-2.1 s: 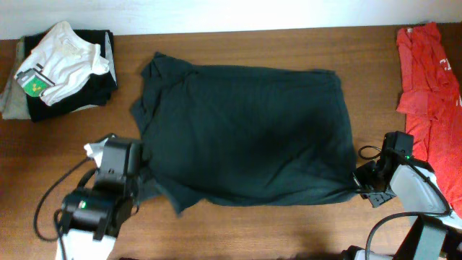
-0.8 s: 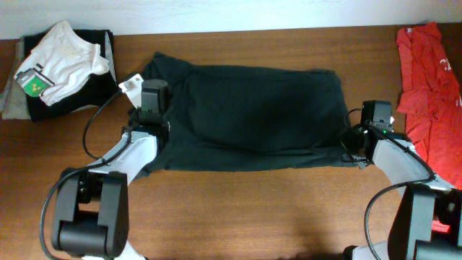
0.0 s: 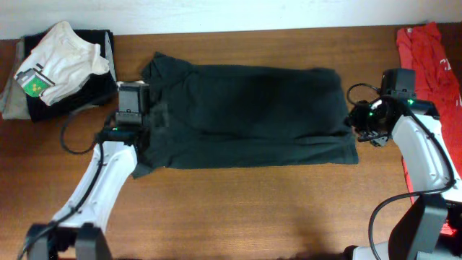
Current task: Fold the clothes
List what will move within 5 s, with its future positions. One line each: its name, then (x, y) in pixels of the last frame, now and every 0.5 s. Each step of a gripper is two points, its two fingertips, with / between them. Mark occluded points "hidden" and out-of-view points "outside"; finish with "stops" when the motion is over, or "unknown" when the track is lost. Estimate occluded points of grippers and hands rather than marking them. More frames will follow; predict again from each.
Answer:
dark green t-shirt: (242, 117) (242, 117) (241, 118) (240, 122) (240, 122) (240, 122) (240, 122) (239, 121) (239, 122) (239, 131) (248, 136)
robot's left gripper: (128, 117)/(160, 109) (156, 150)/(156, 150) (130, 163)/(130, 163) (111, 142)/(126, 130) (159, 150)/(179, 139) (173, 146)/(173, 146) (174, 120)/(174, 120) (161, 129)/(188, 115) (163, 156)/(164, 155) (134, 184)/(134, 184) (152, 139)/(177, 127)
robot's right gripper: (347, 121)/(364, 133) (328, 147)/(330, 148) (336, 154)/(336, 154) (333, 135)/(362, 155) (328, 136)/(359, 156) (328, 136)/(359, 155) (328, 136)/(359, 155) (331, 135)/(358, 152) (330, 155)/(337, 159) (341, 173)/(341, 173) (342, 148)/(373, 170)

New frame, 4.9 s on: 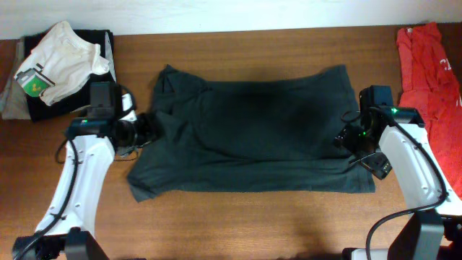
dark green t-shirt: (248, 136) (248, 136) (248, 136) (248, 136) (248, 136) (248, 136) (248, 136) (247, 137) (242, 151) (248, 154) (248, 154)
robot's left gripper: (139, 142)/(161, 130) (187, 134)/(192, 131) (183, 120)/(203, 112) (178, 136)/(192, 128) (202, 126)/(203, 125) (196, 116)/(218, 107) (176, 151)/(176, 151) (159, 166)/(159, 166) (134, 187)/(134, 187) (101, 154)/(125, 131) (159, 102)/(181, 87)
robot's right gripper: (343, 149)/(373, 171) (339, 148)/(370, 170) (339, 148)/(370, 170) (339, 147)/(370, 168) (339, 147)/(370, 167) (339, 149)/(370, 169) (345, 161)/(352, 165) (336, 172)/(342, 176) (340, 191)/(340, 191) (346, 158)/(376, 185) (330, 164)/(361, 186)

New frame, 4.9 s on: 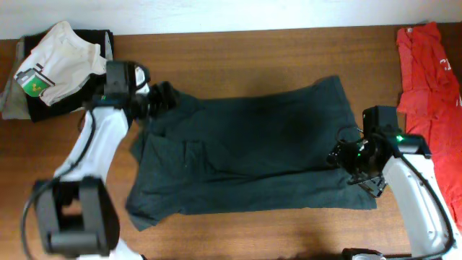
dark green t-shirt: (248, 154) (248, 154) (248, 154) (248, 154) (248, 154) (248, 154) (248, 154) (248, 152) (248, 154) (246, 163) (245, 171)
robot's left gripper: (156, 110)/(179, 96) (161, 105)/(181, 90) (165, 100)/(179, 90) (175, 95)/(175, 95) (178, 108)/(178, 108) (179, 109)/(179, 109) (181, 109)/(181, 109) (181, 104)/(181, 104) (166, 102)/(166, 102) (152, 137)/(152, 137) (145, 164)/(145, 164)
robot's right gripper: (332, 162)/(362, 185) (330, 164)/(361, 185) (330, 165)/(361, 186) (349, 103)/(377, 119) (333, 62)/(357, 70) (330, 74)/(350, 78) (328, 75)/(340, 78) (334, 79)/(334, 79) (356, 81)/(356, 81) (357, 90)/(358, 90) (366, 132)/(367, 132)

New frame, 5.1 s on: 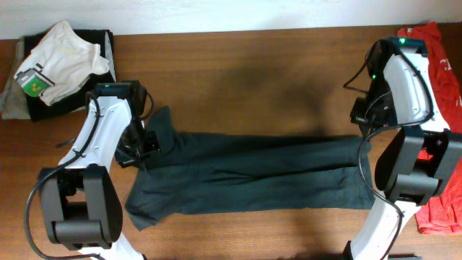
dark green t-shirt: (245, 173) (245, 173) (245, 173) (245, 173) (245, 173) (245, 174) (245, 174) (246, 175) (233, 171) (217, 166) (212, 164)
robot's left gripper: (147, 170)/(147, 170) (152, 185)/(152, 185) (140, 197)/(173, 184) (141, 144)/(166, 134) (156, 146)/(156, 146) (148, 159)/(148, 159) (128, 177)/(158, 165) (167, 158)/(167, 158) (162, 176)/(162, 176) (136, 174)/(136, 174) (90, 158)/(96, 152)
robot's right gripper: (367, 141)/(368, 141) (366, 155)/(367, 155) (347, 168)/(384, 176) (347, 146)/(381, 159) (346, 146)/(380, 159) (346, 147)/(381, 159) (346, 152)/(382, 164) (357, 162)/(357, 162) (346, 174)/(346, 174) (327, 157)/(332, 159) (329, 110)/(354, 121)

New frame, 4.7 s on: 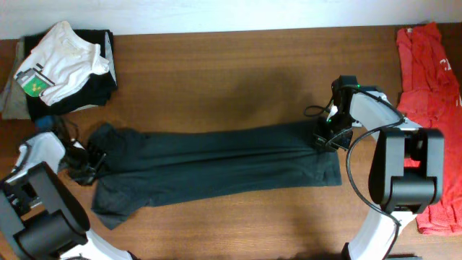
dark green t-shirt: (211, 165) (213, 164) (212, 164) (209, 164) (258, 160) (228, 165) stops
robot's left gripper: (111, 173)/(112, 172) (86, 158)/(112, 134) stops
robot's right gripper: (316, 147)/(321, 149) (349, 100)/(381, 115) (320, 138)/(344, 151) (317, 158)/(317, 158) (358, 137)/(359, 137) (286, 141)/(288, 141) (244, 151)/(260, 150) (268, 139)/(302, 142) (259, 155)/(275, 157) (258, 141)/(264, 141) (230, 139)/(237, 139)

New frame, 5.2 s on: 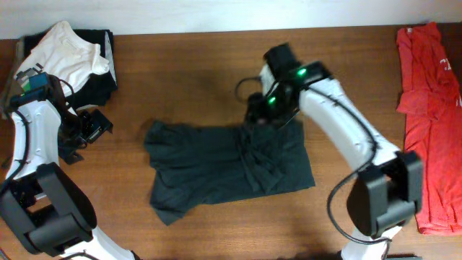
dark green t-shirt: (226, 165) (226, 165) (226, 165) (226, 165) (226, 165) (226, 165) (226, 165) (227, 164) (191, 158) (181, 155) (205, 158)
robot's left gripper: (86, 158)/(112, 133) (85, 157)/(112, 132) (85, 156)/(111, 132) (85, 156)/(111, 132) (85, 156)/(112, 132) (114, 156)/(139, 134) (153, 177)/(175, 158) (178, 171)/(184, 167) (127, 157)/(127, 156) (142, 129)/(143, 128) (204, 138)/(204, 138)
robot's right gripper: (248, 118)/(268, 120) (243, 138)/(252, 138) (230, 140)/(238, 139) (262, 139)/(270, 138) (238, 172)/(242, 172) (332, 80)/(367, 92) (400, 87)/(433, 109) stops

